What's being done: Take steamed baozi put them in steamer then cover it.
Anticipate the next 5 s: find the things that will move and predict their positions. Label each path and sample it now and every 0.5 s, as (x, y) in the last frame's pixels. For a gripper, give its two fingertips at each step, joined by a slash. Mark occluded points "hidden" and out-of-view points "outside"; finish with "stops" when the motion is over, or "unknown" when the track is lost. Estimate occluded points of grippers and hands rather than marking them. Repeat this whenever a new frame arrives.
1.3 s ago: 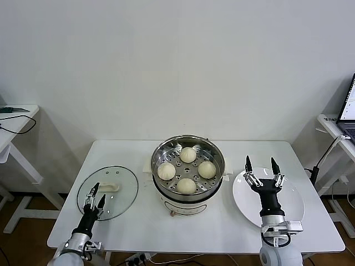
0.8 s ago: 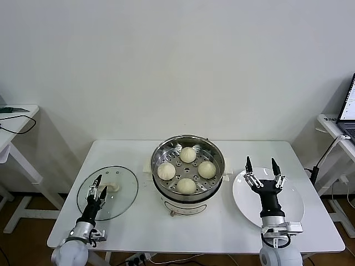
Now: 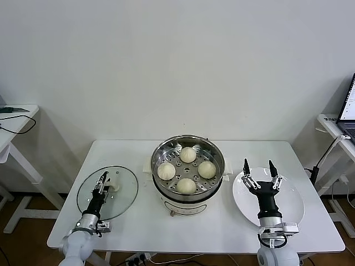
glass lid with white handle: (108, 192) (106, 192) (99, 180) (93, 168) (126, 158) (154, 152) (167, 155) (181, 158) (187, 159) stops
robot's left gripper: (106, 171)/(110, 181) (108, 176)/(109, 178) (93, 166)/(93, 168) (83, 149)/(84, 151) (120, 136)/(121, 139) (153, 131)/(153, 134) (173, 137)/(173, 139) (184, 137)/(184, 140) (187, 140)/(187, 142) stops
robot's right gripper: (273, 162)/(249, 160) (272, 162)/(249, 160) (272, 161)/(248, 159) (275, 161)/(251, 159) (282, 163)/(258, 160) (282, 164)/(258, 161) (279, 166)/(255, 163) (278, 167)/(254, 164) (277, 167)/(253, 164) (274, 167)/(250, 165) (271, 168)/(247, 166)

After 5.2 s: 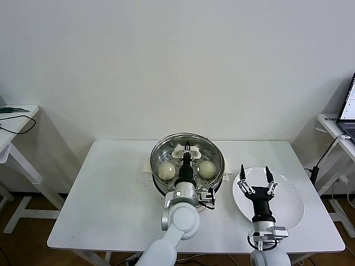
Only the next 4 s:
robot's left gripper: (188, 142)/(188, 144) (190, 143)/(190, 145) (189, 144)/(189, 146) (191, 143)/(191, 147) (194, 140)/(194, 154) (176, 137)/(183, 153) (125, 148)/(144, 162) (91, 155)/(120, 164) (82, 159)/(112, 165)
robot's right gripper: (270, 168)/(246, 166) (269, 168)/(245, 166) (269, 168)/(245, 166) (269, 168)/(245, 167) (268, 168)/(245, 166) (269, 165)/(245, 164) (274, 161)/(249, 160) (277, 158)/(251, 157) (277, 158)/(252, 157)

